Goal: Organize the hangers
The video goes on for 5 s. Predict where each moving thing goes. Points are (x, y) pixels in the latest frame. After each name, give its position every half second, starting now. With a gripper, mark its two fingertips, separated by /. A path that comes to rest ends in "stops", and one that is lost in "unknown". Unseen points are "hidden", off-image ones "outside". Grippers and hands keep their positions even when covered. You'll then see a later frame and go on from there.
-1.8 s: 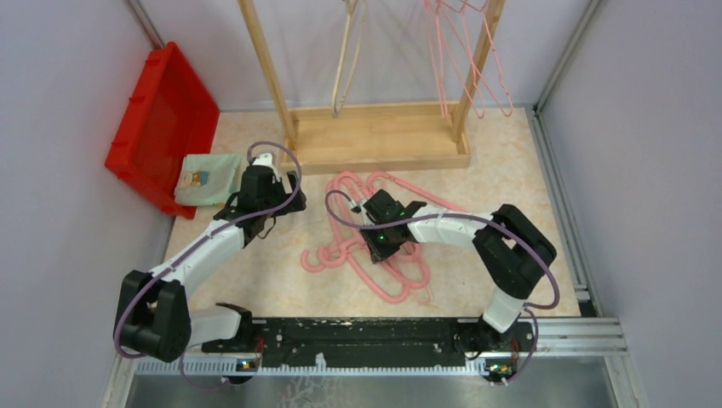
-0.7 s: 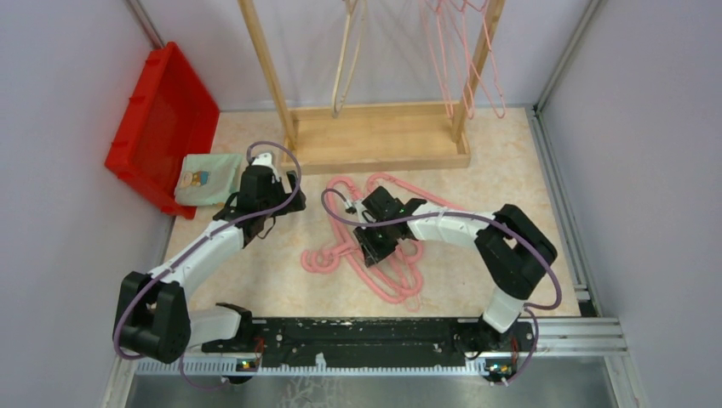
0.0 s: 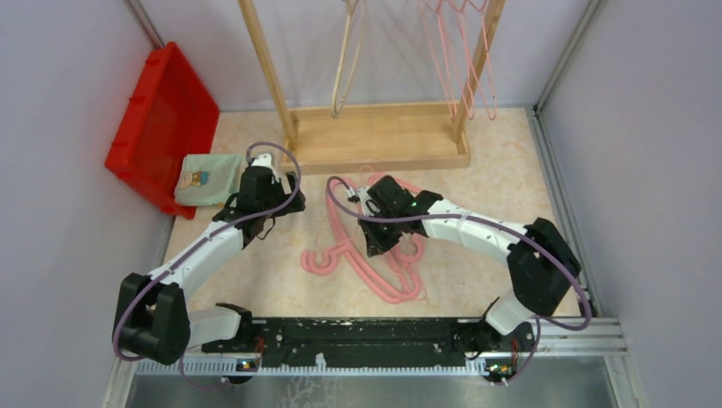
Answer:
thin pink wire hanger: (376, 229) (378, 194) (371, 146) (370, 102) (374, 60) (375, 44) (377, 42) (378, 40) (377, 41) (382, 40) (384, 41)
robot's right gripper: (370, 253)/(370, 253) (377, 208)/(378, 208) (367, 157)/(367, 157) (361, 101)/(362, 101) (360, 48)/(360, 48) (367, 31)/(367, 31) (370, 39)/(370, 39) (379, 46)/(385, 53) (402, 51)/(414, 55) (365, 37)/(365, 37) (310, 62)/(310, 62)

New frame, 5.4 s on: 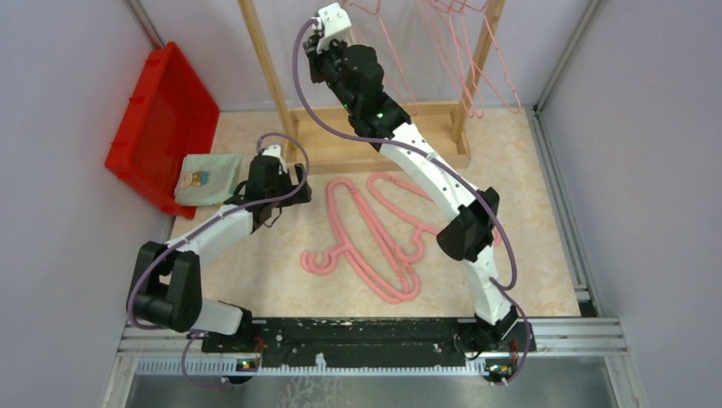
thin pink wire hanger: (384, 43) (375, 41) (381, 39) (411, 41) (445, 42) (473, 44) (485, 47) (483, 47) stops
beige hanger: (350, 45) (349, 46) (361, 46) (394, 46) (430, 45) (464, 46) (477, 47) (469, 47) stops
bunch of pink wire hangers: (469, 47) (467, 47) (463, 47) (466, 47) (472, 47) (481, 47) (490, 47) (490, 47) stops
robot's right gripper: (304, 44)/(305, 43) (312, 38)/(314, 37) (329, 24)/(331, 23) (371, 12)/(374, 12) (411, 3)/(413, 4) (463, 19)/(466, 20) (461, 22)/(469, 22) (429, 61)/(445, 58) (377, 163)/(390, 152) (409, 230)/(426, 217) (413, 234)/(430, 223)

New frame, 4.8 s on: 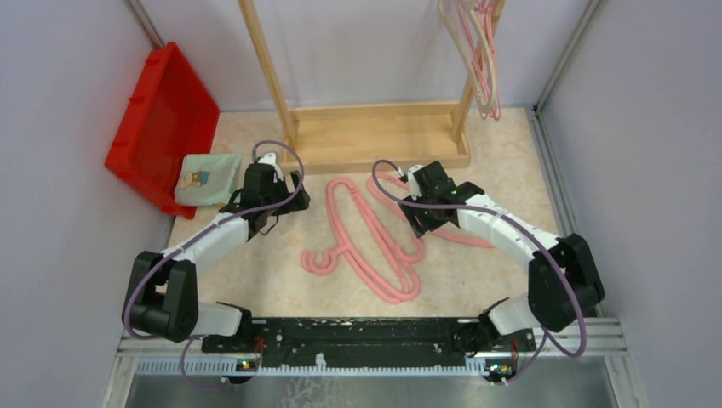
pink plastic hanger: (431, 218) (431, 218) (427, 218) (410, 219) (394, 220) (392, 218) (394, 218) (394, 218) (388, 209) (379, 196) (369, 202)
robot's right gripper: (416, 231)/(433, 220) (413, 231)/(430, 220) (410, 227)/(420, 220) (405, 220)/(407, 219) (365, 223)/(367, 222) (368, 223)/(383, 213) (394, 236)/(409, 224) (402, 247)/(416, 237) (405, 250)/(406, 248) (386, 205)/(388, 203) (372, 203)/(374, 202)

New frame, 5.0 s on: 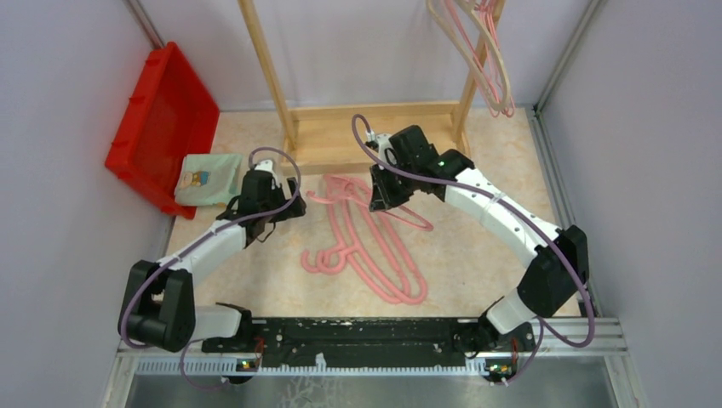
pink plastic hanger: (369, 202) (376, 206) (372, 138) (364, 66) (367, 31) (372, 29) (376, 33) (363, 39) (366, 46) (363, 40) (373, 41)
robot's right gripper: (373, 206)/(375, 205) (381, 208)/(383, 207) (381, 145)/(384, 144) (365, 69)/(367, 69) (368, 27)/(370, 28) (373, 36)/(374, 38) (378, 38)/(382, 44) (388, 68)/(407, 78) (393, 173)/(420, 167) (382, 255)/(400, 243) (369, 269)/(384, 257)

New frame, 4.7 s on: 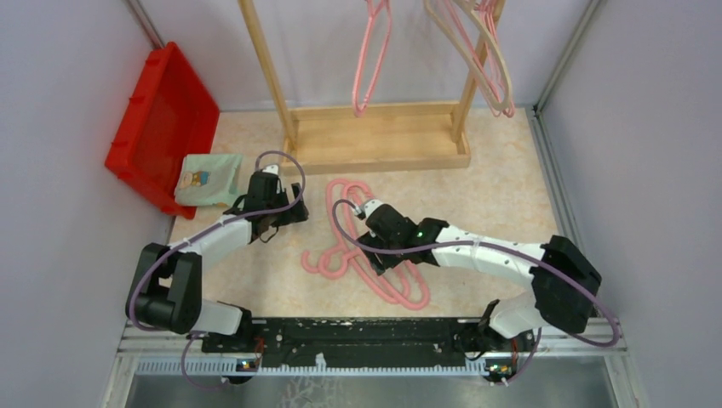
pink plastic hanger: (377, 245) (378, 245) (379, 244) (384, 216) (370, 171) (337, 153) (317, 143) (306, 137) (300, 98) (298, 91) (312, 80)
robot's right gripper: (373, 265)/(389, 252) (372, 274)/(387, 262) (377, 269)/(380, 267) (374, 250)/(375, 249) (375, 187)/(377, 186) (338, 189)/(340, 188) (319, 171)/(320, 171) (308, 169)/(309, 169) (293, 115)/(295, 115) (288, 121)/(289, 122) (304, 84)/(305, 86)

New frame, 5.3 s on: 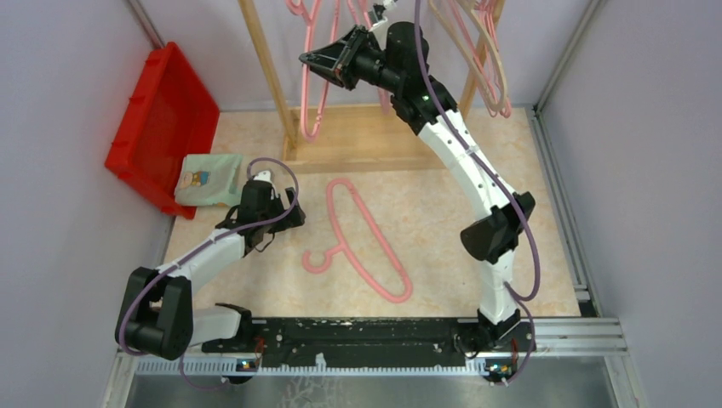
pink plastic hanger: (372, 41) (379, 41) (373, 41) (372, 41) (375, 41) (387, 40) (388, 40) (370, 40) (373, 41) (375, 41) (367, 41)
pink plastic hanger: (315, 52) (325, 41) (322, 39) (325, 37) (337, 35) (342, 39) (340, 43) (338, 45) (341, 42) (338, 43) (329, 41)
robot's right gripper: (302, 61)/(303, 62) (311, 47)/(312, 49) (311, 44)/(312, 46) (316, 38)/(317, 41) (318, 23)/(320, 58) (341, 48)/(358, 78) (373, 96)/(408, 106) (378, 194)/(409, 186) (366, 260)/(386, 245) (358, 278)/(375, 262) (363, 266)/(364, 266)

